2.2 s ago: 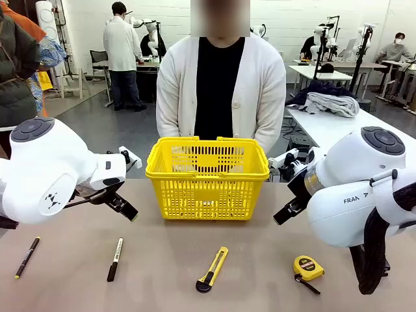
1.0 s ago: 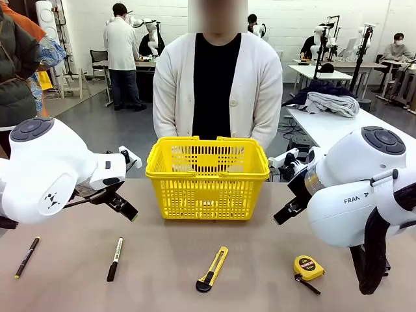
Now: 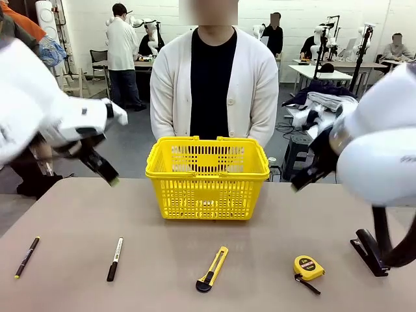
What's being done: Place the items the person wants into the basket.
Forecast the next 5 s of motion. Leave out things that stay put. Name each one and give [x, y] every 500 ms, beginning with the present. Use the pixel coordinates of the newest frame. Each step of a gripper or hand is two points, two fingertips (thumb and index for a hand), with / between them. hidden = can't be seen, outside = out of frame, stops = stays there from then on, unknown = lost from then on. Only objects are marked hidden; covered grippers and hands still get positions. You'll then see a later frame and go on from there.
hand of person in white cardigan: outside outside outside outside outside outside outside outside [72, 197]/[55, 214] [61, 210]/[42, 229] [69, 206]/[50, 223]
robot's left gripper: [115, 184]/[94, 166] [101, 145]/[78, 128] [101, 146]/[79, 130] [66, 129]/[57, 123] outside outside outside outside outside outside outside
robot's right gripper: [320, 176]/[294, 189] [331, 138]/[302, 155] [332, 140]/[303, 156] [335, 158]/[328, 168] outside outside outside outside stops

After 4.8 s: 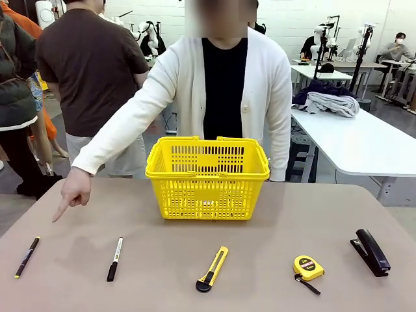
hand of person in white cardigan: [72, 204]/[53, 222] [66, 208]/[46, 226] [64, 211]/[44, 229] [64, 212]/[44, 230] [66, 211]/[46, 229] [96, 189]/[84, 200] [142, 164]/[138, 173] outside outside outside outside
robot's left gripper: outside outside outside [2, 203]/outside [4, 203]/outside [19, 211]/outside [36, 220]/[0, 219] [47, 228]/[13, 227] [54, 246]/[21, 244] [56, 253]/[24, 252] [54, 251]/[22, 251]

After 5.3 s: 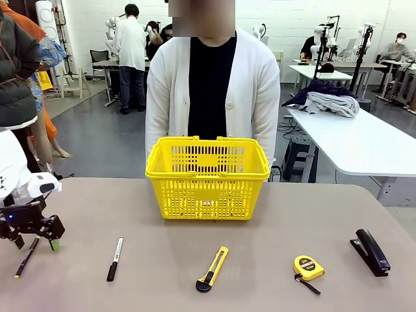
black pen with yellow ends: [27, 257] [27, 257] [27, 258] [29, 258] [25, 244] [26, 212] [44, 181] [57, 170] [60, 168] [106, 154] [173, 139]
robot's left gripper: [54, 248]/[22, 248] [48, 248]/[27, 248] [44, 250]/[30, 250] [39, 251]/[35, 251] [38, 249]/[34, 249] [32, 208]/[28, 207] [64, 170]/[61, 168] [70, 167]/[67, 165] [70, 167]/[67, 165] [131, 142]/[130, 140] [182, 142]/[182, 140]

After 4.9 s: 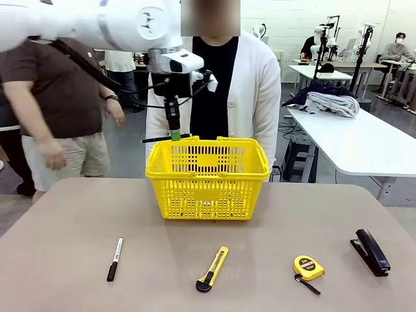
black pen with yellow ends: [166, 138] [180, 143] [188, 148] [187, 152] [187, 161] [191, 169] [194, 177] [195, 184] [196, 188] [196, 194] [196, 200]
robot's left gripper: [178, 141]/[177, 139] [194, 152]/[195, 150] [197, 153]/[198, 151] [196, 154]/[196, 152] [196, 164]/[197, 162] [200, 174]/[201, 172] [204, 180]/[204, 178] [204, 188]/[205, 182] [202, 190]/[206, 178] [201, 191]/[206, 177] [199, 185]/[204, 170]

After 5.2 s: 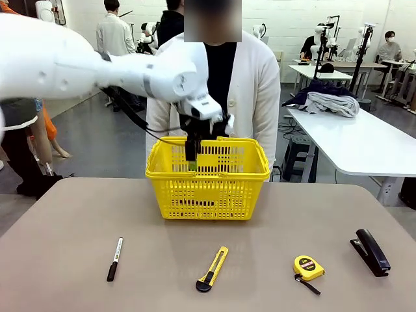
robot's left gripper: [193, 170]/[198, 155] [145, 149]/[148, 129] [101, 171]/[103, 147] [96, 176]/[97, 152] [96, 176]/[98, 152] [96, 176]/[98, 152] [41, 141]/[42, 119] outside outside outside outside

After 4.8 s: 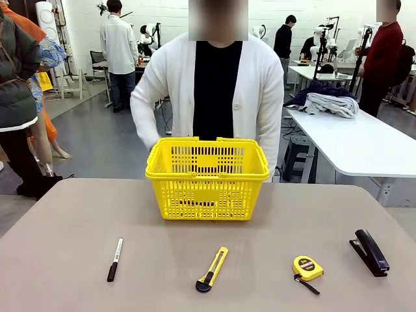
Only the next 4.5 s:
hand of person in white cardigan: outside [200, 192]/[205, 211] [202, 205]/[207, 226] [205, 217]/[209, 240] [204, 216]/[209, 238] [203, 214]/[208, 237] [205, 206]/[211, 227] [215, 174]/[225, 190] outside outside
robot's left gripper: outside outside outside outside [19, 152]/[31, 138] [115, 175]/[100, 167] [151, 198]/[128, 181] [163, 203]/[138, 187] [164, 204]/[139, 188] [194, 222]/[167, 204]

